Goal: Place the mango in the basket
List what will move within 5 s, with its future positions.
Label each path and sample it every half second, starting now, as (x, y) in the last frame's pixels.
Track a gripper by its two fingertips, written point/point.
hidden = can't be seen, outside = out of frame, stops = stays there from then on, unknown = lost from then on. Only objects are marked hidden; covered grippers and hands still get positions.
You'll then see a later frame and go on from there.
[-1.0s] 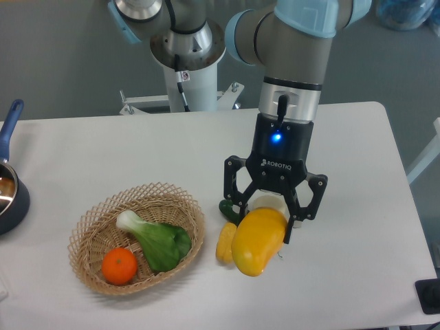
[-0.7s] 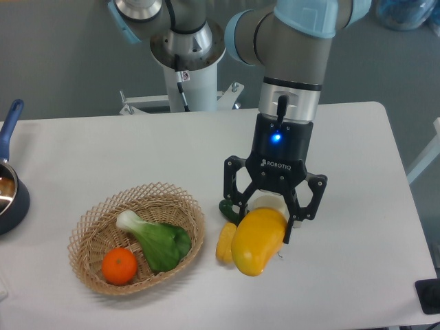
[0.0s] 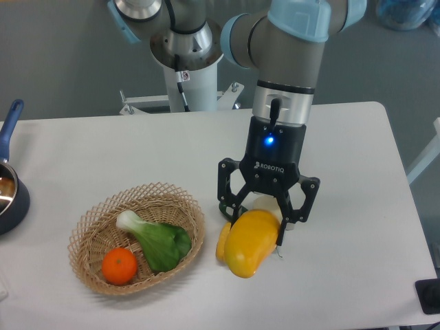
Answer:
yellow mango: (252, 243) (243, 250) (224, 256) (181, 256) (148, 236) (144, 236) (141, 239) (139, 246) (139, 251) stops
gripper: (290, 241)/(256, 233) (282, 250)/(249, 241) (259, 257)/(227, 247) (216, 258)/(189, 245) (177, 239)/(156, 225) (174, 238)/(158, 222) (170, 244)/(153, 228) (168, 254)/(151, 238) (168, 256)/(150, 239) (171, 257)/(152, 239) (173, 259)/(152, 239)

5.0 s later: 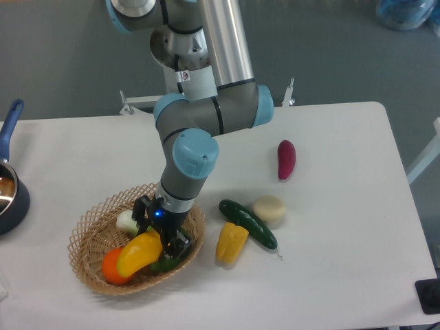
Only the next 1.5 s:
yellow mango: (140, 254) (140, 264) (140, 268) (140, 268)
round orange: (120, 266) (110, 259) (105, 256) (105, 256)
gripper: (173, 259)/(152, 239) (174, 261)/(148, 236) (174, 256)/(144, 229) (248, 247)/(204, 225)

